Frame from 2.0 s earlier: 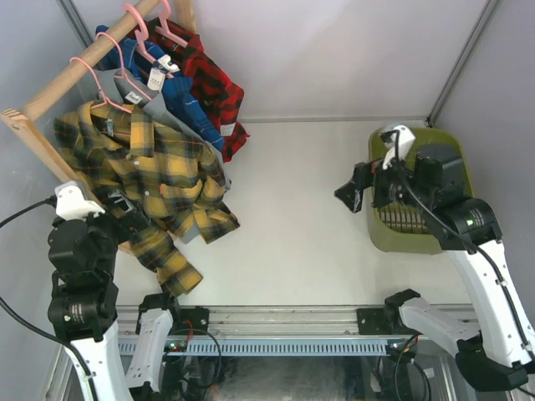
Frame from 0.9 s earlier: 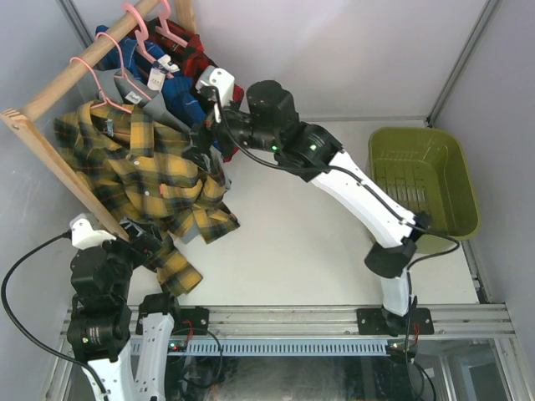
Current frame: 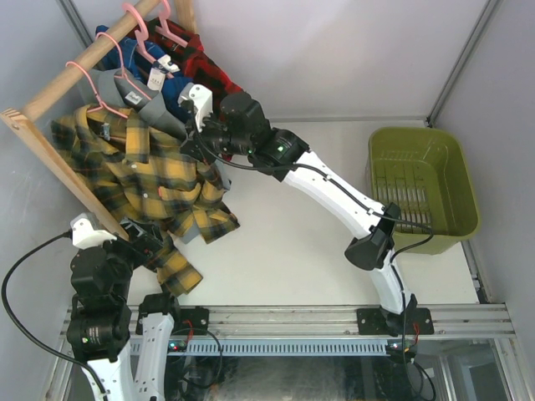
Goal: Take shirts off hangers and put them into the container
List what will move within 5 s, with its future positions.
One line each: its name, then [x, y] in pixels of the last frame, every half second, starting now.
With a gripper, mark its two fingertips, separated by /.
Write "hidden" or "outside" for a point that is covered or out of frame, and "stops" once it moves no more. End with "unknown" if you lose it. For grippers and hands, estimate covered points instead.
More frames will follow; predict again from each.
yellow plaid shirt: [147, 182] [153, 181] [159, 180] [158, 184] [158, 189] [157, 185] [155, 181] [155, 177] [160, 176] [169, 172] [210, 179]
thin pink wire hanger: [117, 129] [124, 124] [130, 119] [128, 125] [125, 133] [121, 124] [117, 113] [117, 106] [126, 108] [138, 105] [202, 114]
robot's right gripper: [179, 150]/[179, 150] [186, 136]/[187, 136] [186, 130]/[187, 129] [187, 128]/[187, 128] [185, 141]/[187, 140] [184, 163]/[190, 155] [178, 151]/[179, 150] [171, 137]/[172, 137] [176, 127]/[177, 126] [192, 116]/[193, 116] [238, 132]/[239, 132]

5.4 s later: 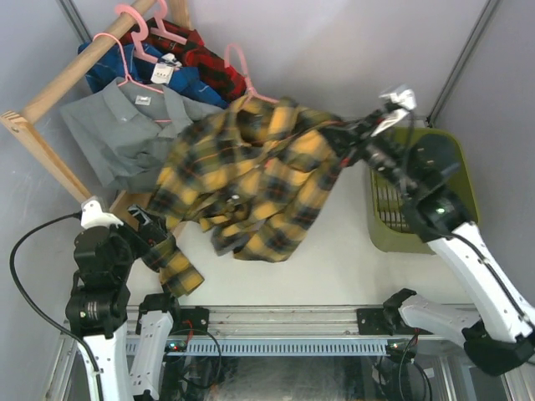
yellow plaid shirt: [243, 185] [263, 203] [289, 190] [284, 218] [281, 236] [281, 236] [279, 231] [277, 223] [274, 225] [267, 231] [263, 233]
thin pink wire hanger: [253, 121] [270, 157] [299, 143] [279, 185] [266, 214] [266, 214] [261, 202] [257, 186] [249, 187] [228, 194] [216, 197]
grey shirt: [147, 143] [161, 143] [166, 143] [171, 145] stops
robot's left gripper: [135, 233]/[162, 217] [164, 215]/[187, 206] [179, 213]/[200, 206] [198, 202]/[217, 202] [231, 208]/[247, 203] [243, 195]/[253, 190] [249, 192]/[249, 192] [244, 154]/[244, 154] [229, 150]/[229, 150] [210, 162]/[210, 162] [211, 165]/[211, 165]
robot's right gripper: [318, 125]/[319, 125] [327, 179]/[328, 179] [368, 140]/[369, 139] [312, 198]/[312, 197] [309, 198]/[309, 198] [310, 199]/[310, 199] [313, 200]/[314, 199] [336, 187]/[336, 186] [324, 207]/[333, 190] [321, 186]/[341, 175] [331, 144]/[356, 129]

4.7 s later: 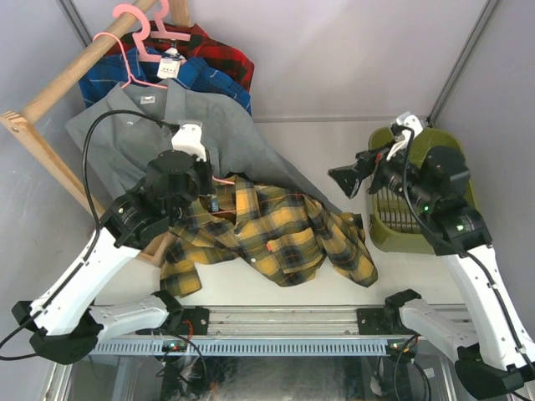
yellow plaid shirt: [264, 233] [263, 235] [262, 238] [262, 239] [262, 239] [261, 237] [259, 239] [259, 239] [259, 239] [265, 230] [271, 225]
thin pink wire hanger: [217, 198] [217, 199] [220, 204] [221, 205] [220, 204] [208, 203] [204, 206] [204, 206] [204, 205] [230, 182] [255, 166]
robot's left gripper: [211, 166]/[211, 166] [220, 153]/[220, 153] [227, 177]/[227, 177] [220, 178]/[220, 178] [220, 174]/[220, 174] [191, 177]/[191, 177] [196, 179]/[196, 179] [194, 181]/[194, 181] [196, 180]/[196, 180] [237, 155]/[237, 155] [269, 138]/[269, 138]
robot's right gripper: [331, 169]/[356, 154] [288, 165]/[309, 151] [258, 208]/[271, 194] [251, 204]/[253, 202] [259, 198]/[259, 198] [285, 188]/[286, 188] [242, 205]/[257, 188] [227, 208]/[242, 193] [233, 197]/[253, 179] [268, 185]/[278, 176] [295, 181]/[307, 171]

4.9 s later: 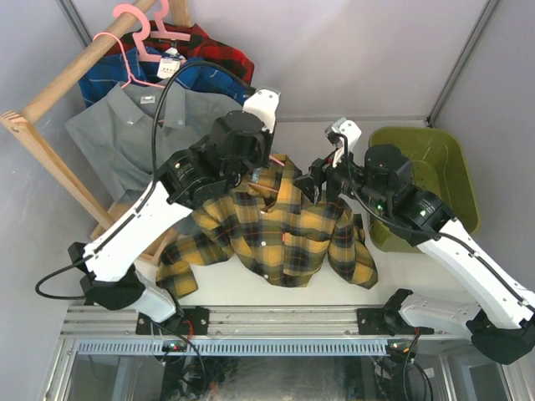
yellow plaid shirt: [271, 225] [272, 225] [272, 222] [270, 216] [268, 214] [267, 214] [266, 212] [267, 213] [266, 216] stops
thin pink wire hanger: [254, 166] [261, 167] [260, 169] [241, 169] [232, 168] [231, 167] [238, 168] [249, 171] [249, 175] stops
robot's left gripper: [267, 140]/[267, 140] [274, 139]/[274, 139] [259, 140]/[259, 140] [241, 135]/[241, 135] [223, 136]/[223, 136] [224, 136]/[224, 136] [226, 136]/[226, 136] [240, 142]/[240, 142] [246, 150]/[246, 150] [247, 152]/[247, 152] [236, 149]/[236, 149]
robot's right gripper: [293, 181]/[308, 169] [304, 178]/[304, 178] [327, 168]/[328, 168] [335, 172]/[335, 172] [321, 183]/[340, 176] [300, 172]/[307, 170] [326, 162]/[327, 161] [336, 164]/[336, 164] [336, 171]/[337, 171] [334, 173]/[335, 173] [334, 180]/[335, 179]

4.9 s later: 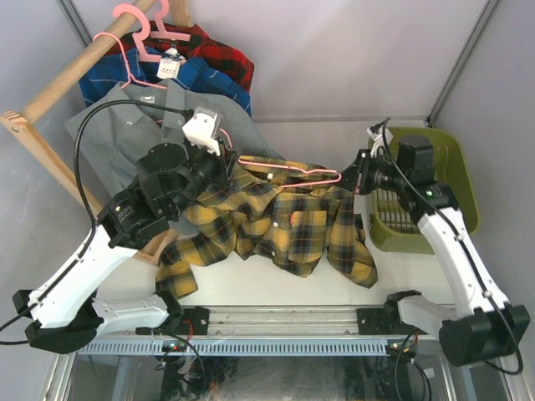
yellow plaid shirt: [266, 218] [265, 217] [262, 227] [262, 230] stops
thin pink wire hanger: [247, 175] [239, 174] [237, 177] [239, 179] [250, 179] [269, 177] [287, 175] [272, 166] [229, 152] [175, 122] [123, 106]
robot's left gripper: [238, 149]/[238, 149] [233, 148]/[233, 148] [234, 152]/[234, 152] [242, 159]/[242, 159] [239, 156]/[241, 157] [211, 163]/[243, 176] [189, 174]/[223, 177] [189, 202]/[218, 195] [188, 223]/[212, 213] [195, 233]/[217, 226] [198, 233]/[219, 226]
robot's right gripper: [331, 181]/[332, 180] [333, 186]/[349, 175] [319, 196]/[335, 177] [309, 193]/[317, 180] [311, 195]/[311, 194] [326, 212]/[327, 211] [346, 201]/[346, 201] [360, 191]/[361, 191] [326, 167]/[327, 166] [251, 130]/[251, 130] [175, 95]/[175, 95]

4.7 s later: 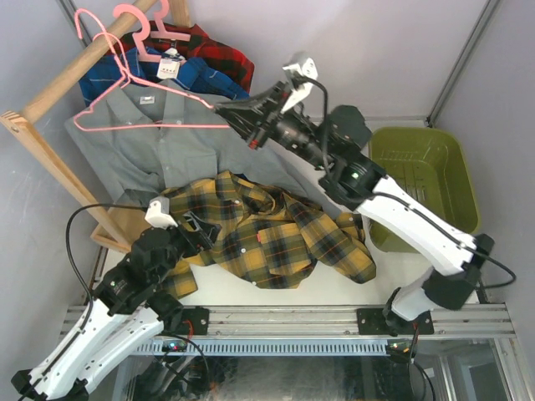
yellow plaid shirt: [260, 234] [260, 234] [260, 234] [263, 235] [271, 235] [271, 236] [271, 236] [271, 236] [273, 240] [276, 245] [279, 250]
thin pink wire hanger: [142, 102] [106, 109] [119, 122] [176, 131] [141, 134] [112, 135] [111, 138] stops
wooden clothes rack: [109, 127] [107, 126] [109, 127] [144, 137] [124, 141] [115, 142] [110, 143] stops
grey shirt: [174, 147] [173, 146] [174, 147] [192, 150] [179, 151] [174, 153] [171, 153] stops
blue plaid shirt: [167, 102] [166, 101] [168, 102] [180, 106] [160, 105] [156, 108] [156, 110] stops
red plaid shirt: [189, 79] [187, 78] [189, 79] [196, 83] [171, 80] [171, 82] [172, 82] [172, 83] stops
robot's left gripper: [197, 233]/[219, 226] [196, 233]/[217, 226] [196, 234]/[219, 226] [198, 234]/[222, 227] [192, 227]/[217, 219] [166, 227]/[191, 215] [157, 230]/[183, 217] [179, 224]/[202, 216] [183, 223]/[206, 215] [182, 223]/[205, 215] [183, 228]/[206, 219]
robot's right gripper: [214, 107]/[215, 106] [167, 122]/[167, 121] [175, 143]/[176, 142] [242, 145]/[242, 144] [209, 152]/[216, 142] [196, 171]/[214, 151] [268, 166]/[293, 153] [276, 211]/[302, 206] [244, 238]/[270, 229] [271, 245]/[277, 244] [299, 249]/[307, 247]

